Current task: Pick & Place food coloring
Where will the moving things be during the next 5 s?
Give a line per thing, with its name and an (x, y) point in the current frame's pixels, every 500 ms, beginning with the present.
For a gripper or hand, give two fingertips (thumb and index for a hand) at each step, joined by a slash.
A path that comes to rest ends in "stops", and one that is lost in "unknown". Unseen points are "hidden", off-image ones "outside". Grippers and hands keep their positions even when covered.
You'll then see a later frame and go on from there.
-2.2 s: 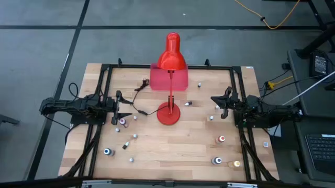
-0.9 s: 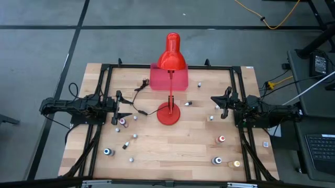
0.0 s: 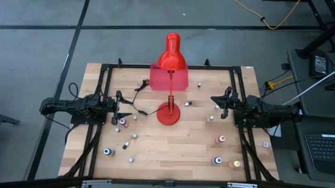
robot's right gripper: (211, 98)/(211, 98) (211, 98)/(211, 98) (211, 98)/(211, 98) (211, 98)/(211, 98) (211, 98)/(211, 98) (211, 98)/(211, 98) (211, 98)/(211, 98) (215, 95)/(216, 91) (221, 79)/(225, 73) (227, 56)/(234, 52) (216, 55)/(222, 52)

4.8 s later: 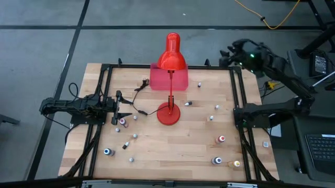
hand on the left: outside outside (234, 187)/(231, 185) (228, 187)/(225, 184) (221, 187)/(218, 185) (216, 187)/(214, 184) outside outside outside (232, 186)/(230, 176) (221, 176)/(217, 169)
robot's right gripper: (220, 52)/(227, 48) (207, 61)/(213, 58) (200, 66)/(206, 64) (199, 73)/(205, 72) (197, 80)/(202, 79) (195, 84)/(201, 83) (197, 85)/(201, 84) (198, 84)/(199, 84) (200, 80)/(201, 79) (199, 70)/(200, 69) (192, 64)/(192, 63)

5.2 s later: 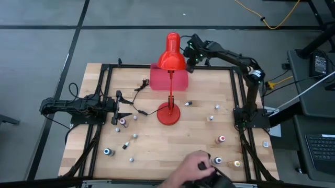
hand on the left: (214, 169)/(209, 164) (203, 167)/(198, 163) (194, 165)/(191, 161) (194, 164)/(190, 160) (194, 163)/(191, 160) (196, 161)/(193, 158) (200, 158)/(196, 154) (203, 154)/(200, 151) (203, 154)/(199, 151) (201, 156)/(198, 152) (204, 161)/(201, 157)
hand on the right: outside outside (199, 177)/(207, 170) (198, 175)/(206, 168) (198, 174)/(206, 168) (200, 174)/(208, 167) (203, 173)/(211, 165) (206, 172)/(214, 164) stops
robot's right gripper: (187, 64)/(187, 63) (181, 69)/(181, 68) (180, 71)/(180, 70) (179, 70)/(180, 68) (179, 67)/(181, 63) (180, 68)/(182, 64) (182, 65)/(183, 60) (184, 56)/(186, 52) (183, 58)/(184, 57) (182, 62)/(183, 62) (189, 56)/(190, 55)

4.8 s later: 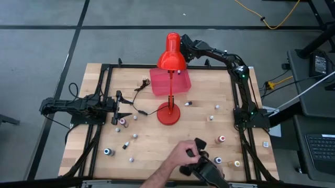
small food coloring bottle: (217, 108) (217, 108) (217, 108) hidden hidden hidden hidden hidden (203, 80) hidden hidden
hand on the left: (200, 156)/(197, 153) (209, 168)/(206, 164) outside outside outside outside outside outside outside (213, 180)/(209, 175) (202, 174)/(197, 169)
robot's right gripper: (185, 59)/(185, 58) (194, 60)/(196, 58) (202, 77)/(207, 72) (213, 96)/(221, 93) (213, 107)/(220, 105) (213, 108)/(220, 106) (215, 108)/(218, 107) (210, 101)/(212, 100) (202, 81)/(203, 80) (190, 69)/(191, 68) (183, 68)/(184, 67)

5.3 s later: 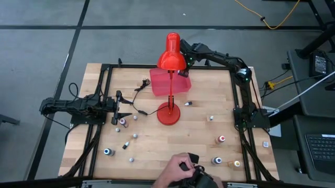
hand on the left: (195, 170)/(191, 166) (191, 169)/(187, 165) (189, 167)/(185, 164) (188, 167)/(185, 164) (188, 166)/(185, 163) (189, 170)/(185, 167) outside outside outside outside outside
hand on the right: (200, 182)/(209, 175) (196, 181)/(206, 174) (195, 179)/(204, 172) (194, 178)/(204, 171) (194, 177)/(204, 171) outside outside outside outside outside outside
robot's right gripper: (182, 69)/(182, 68) (182, 73)/(182, 71) (182, 73)/(182, 72) (181, 74)/(182, 72) (180, 74)/(181, 70) (181, 68)/(184, 64) (192, 69)/(199, 66) (202, 84)/(211, 80) (210, 102)/(219, 99) (208, 115)/(216, 112) (208, 119)/(216, 117)

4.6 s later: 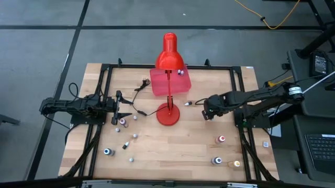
small food coloring bottle: (211, 119) hidden hidden hidden (205, 92) hidden hidden hidden hidden hidden hidden
hand on the left: outside outside outside outside outside outside outside (211, 163)/(204, 159) (198, 164)/(193, 161) (194, 167)/(189, 164) (191, 167)/(186, 166)
hand on the right: outside outside outside outside outside outside outside outside (206, 184)/(216, 177) (198, 181)/(208, 175) (193, 178)/(203, 172)
robot's right gripper: (209, 116)/(217, 114) (208, 120)/(216, 117) (209, 119)/(213, 118) (210, 118)/(211, 118) (205, 107)/(206, 106) (206, 85)/(207, 84) (196, 62)/(197, 61) (184, 60)/(185, 59) (183, 71)/(183, 70) (183, 76)/(183, 75) (182, 78)/(182, 76)

